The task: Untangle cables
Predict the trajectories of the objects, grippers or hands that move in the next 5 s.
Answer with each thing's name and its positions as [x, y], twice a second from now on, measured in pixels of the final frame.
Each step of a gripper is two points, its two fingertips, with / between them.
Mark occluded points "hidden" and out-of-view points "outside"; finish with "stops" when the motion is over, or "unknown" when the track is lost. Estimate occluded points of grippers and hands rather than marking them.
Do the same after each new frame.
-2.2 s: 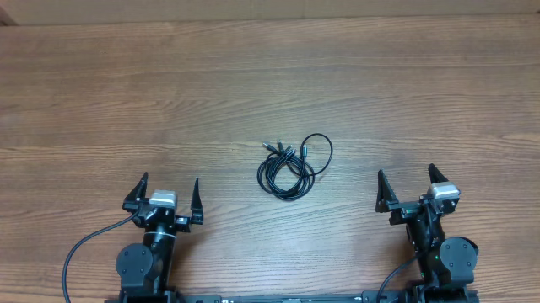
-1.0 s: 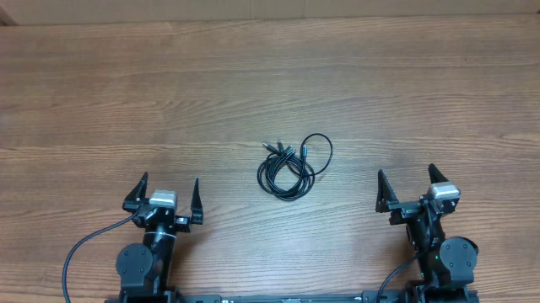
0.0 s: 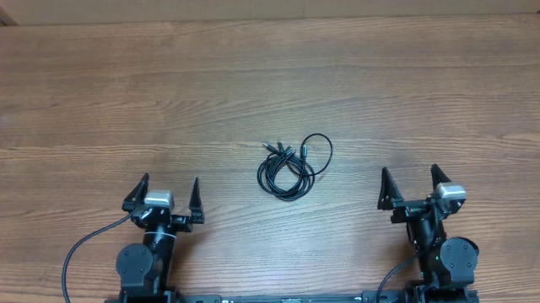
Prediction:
black cable with silver plug: [289, 173] [289, 173] [289, 173] [289, 173] [289, 173] [290, 170] [294, 165] [310, 138] [337, 132] [328, 134] [332, 128]
black USB cable: [297, 165] [297, 165] [297, 165] [297, 165] [297, 165] [299, 164] [305, 162] [311, 146] [338, 139] [329, 143] [331, 138]
thin black cable: [285, 173] [285, 173] [285, 173] [285, 173] [285, 173] [287, 170] [290, 165] [308, 137] [335, 131] [327, 133] [330, 128]
robot's left gripper: [151, 176]/[196, 180] [151, 178]/[196, 181] [147, 167]/[193, 165] [166, 139]/[206, 134] [232, 150]/[265, 149] [260, 172]/[276, 171] [278, 151]/[278, 151] [311, 122]/[311, 122] [334, 124]/[334, 124] [310, 114]/[310, 114] [324, 115]/[324, 115]
robot's right gripper: [387, 169]/[431, 166] [392, 164]/[436, 165] [383, 148]/[426, 151] [376, 138]/[418, 140] [376, 137]/[418, 139] [376, 137]/[418, 139] [368, 136]/[407, 136] [343, 137]/[370, 138] [360, 125]/[361, 125] [348, 120]/[363, 124] [347, 108]/[351, 108]

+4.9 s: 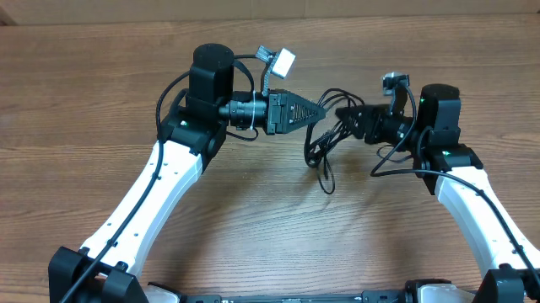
black cable with silver plug: [332, 129] [332, 129] [336, 136] [342, 138] [344, 136] [345, 135] [347, 134] [347, 137] stops
black USB cable: [332, 140] [333, 141] [334, 149] [333, 146] [336, 146] [338, 153] [341, 158] [342, 161] [347, 162] stops
thin black cable: [330, 129] [330, 128] [334, 135] [339, 139] stops
robot's left gripper: [324, 114]/[324, 114] [311, 118]/[311, 118] [266, 124]/[289, 123] [297, 142]/[319, 144] [325, 140]/[339, 144] [335, 129]/[347, 132] [330, 135]/[344, 132] [314, 138]/[330, 134] [310, 138]/[338, 139] [327, 133]/[350, 129] [342, 142]/[358, 129]
robot's right gripper: [341, 110]/[350, 110] [361, 123]/[361, 123] [336, 123]/[336, 123] [336, 109]/[336, 109] [339, 106]/[339, 106] [339, 109]/[339, 109] [341, 91]/[341, 91] [351, 114]/[353, 117] [373, 132]/[390, 145] [367, 146]/[386, 157] [365, 146]/[384, 156]

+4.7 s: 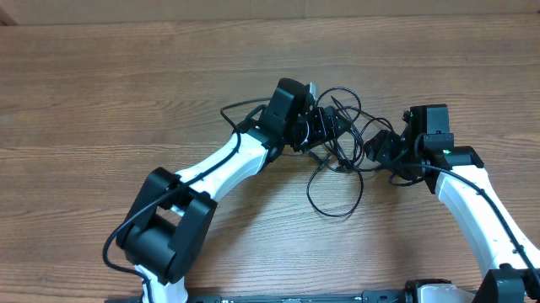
black cable with silver plug: [351, 137] [351, 137] [351, 137] [351, 137] [349, 137] [346, 136] [342, 134] [330, 129] [319, 123] [308, 125] [303, 130]
black USB cable: [347, 162] [347, 162] [347, 162] [347, 162] [344, 162] [341, 162] [340, 162] [343, 160] [346, 158] [340, 153] [337, 149]
thin black cable: [340, 139] [342, 138] [343, 138] [343, 138] [340, 139] [337, 139] [332, 140] [319, 143] [306, 145] [298, 152] [295, 157]
robot's left gripper: [330, 136]/[349, 126] [346, 137]/[361, 123] [352, 140]/[364, 125] [345, 130]/[352, 121] [348, 125]/[348, 125] [344, 118]/[344, 118] [348, 132]/[348, 132] [344, 139]/[344, 139] [282, 127]/[282, 127] [247, 122]/[248, 122] [224, 130]/[245, 126]
robot's right gripper: [368, 148]/[387, 159] [364, 147]/[382, 157] [364, 149]/[380, 158] [364, 152]/[380, 161] [368, 151]/[383, 159] [343, 130]/[360, 138] [347, 124]/[361, 129] [344, 119]/[346, 121] [383, 141]/[383, 141] [385, 117]/[385, 117] [371, 141]/[381, 146]

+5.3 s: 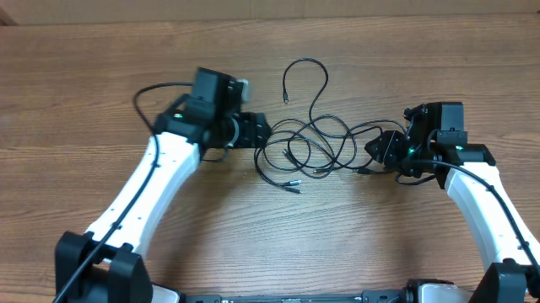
black cable with silver plug: [304, 130] [304, 130] [304, 130] [295, 130] [279, 132] [284, 133] [287, 134] [287, 134] [286, 130] [316, 113] [396, 97]
black USB cable: [342, 149] [342, 149] [342, 149] [336, 145] [303, 136] [304, 136] [304, 136] [304, 136] [304, 136] [312, 130] [321, 129]
thin black cable: [295, 157] [295, 157] [295, 157] [276, 153] [244, 149] [252, 150] [256, 150] [256, 150] [256, 151] [250, 153] [240, 156]
robot's left gripper: [246, 134]/[272, 133] [265, 149]/[290, 151] [256, 155]/[273, 156] [231, 156]/[231, 156] [189, 152]/[189, 152] [212, 153]/[212, 153] [216, 154]/[216, 154] [217, 155]/[217, 155] [216, 158]/[217, 157] [216, 158]/[216, 158] [181, 167]/[182, 167]
robot's right gripper: [368, 148]/[382, 155] [369, 141]/[378, 145] [378, 150]/[378, 150] [411, 152]/[411, 152] [483, 83]/[484, 84] [373, 132]/[396, 146] [339, 166]/[354, 175] [332, 176]/[341, 182] [323, 164]/[323, 164] [356, 87]/[356, 87] outside

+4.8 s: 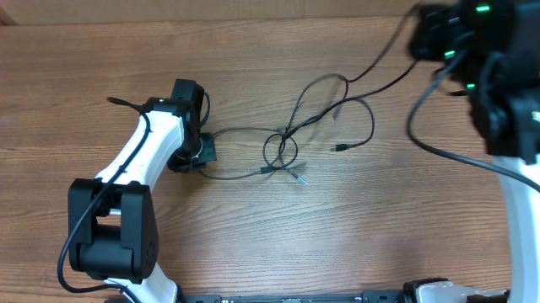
black cable with silver plug: [350, 97] [465, 97] [523, 143] [503, 154] [498, 157] stops
black USB cable: [322, 125] [319, 136] [317, 138] [317, 139] [317, 140] [316, 141] [316, 138] [315, 132] [327, 127] [423, 119] [497, 107]
thin black cable: [246, 154] [230, 159] [239, 158] [262, 156] [264, 147] [259, 145] [257, 149] [255, 151] [254, 153] [251, 154] [249, 155]
robot's left gripper: [198, 166]/[198, 166] [169, 167]/[170, 167] [191, 159]/[192, 159] [225, 151]/[225, 151] [229, 121]/[229, 121] [214, 133]/[214, 133] [213, 135]/[213, 135] [212, 137]/[212, 137] [187, 148]/[187, 148] [159, 147]/[159, 147] [153, 150]/[153, 150]
robot's right gripper: [437, 7]/[437, 7] outside outside [500, 66]/[532, 90] [405, 94]/[439, 109] [323, 143]/[352, 151] [301, 164]/[316, 169] [309, 159]/[309, 159] [386, 81]/[386, 81] [520, 60]/[520, 60] outside

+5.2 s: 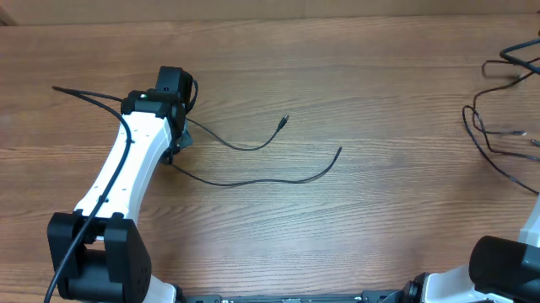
black USB cable: [503, 96] [479, 116] [466, 132] stops
thin black cable: [249, 155] [266, 153] [280, 150] [281, 147] [279, 145] [281, 145] [284, 145] [337, 87] [467, 98] [463, 121] [463, 122]
robot's left gripper: [160, 152]/[160, 152] [196, 136]/[196, 136] [247, 134]/[263, 136] [208, 135]/[231, 134] [169, 129]/[199, 120] [155, 136]/[192, 120] [155, 138]/[192, 123] [155, 139]/[192, 123] [155, 139]/[192, 123] [160, 124]/[200, 111] [171, 148]/[215, 149]
robot's right gripper: outside [530, 46]/outside [443, 76]/[479, 99] [351, 102]/[387, 110] [264, 124]/[297, 114] [225, 150]/[252, 131] [258, 147]/[258, 147] [427, 44]/[427, 44] outside [450, 47]/[488, 62] [372, 111]/[413, 115]

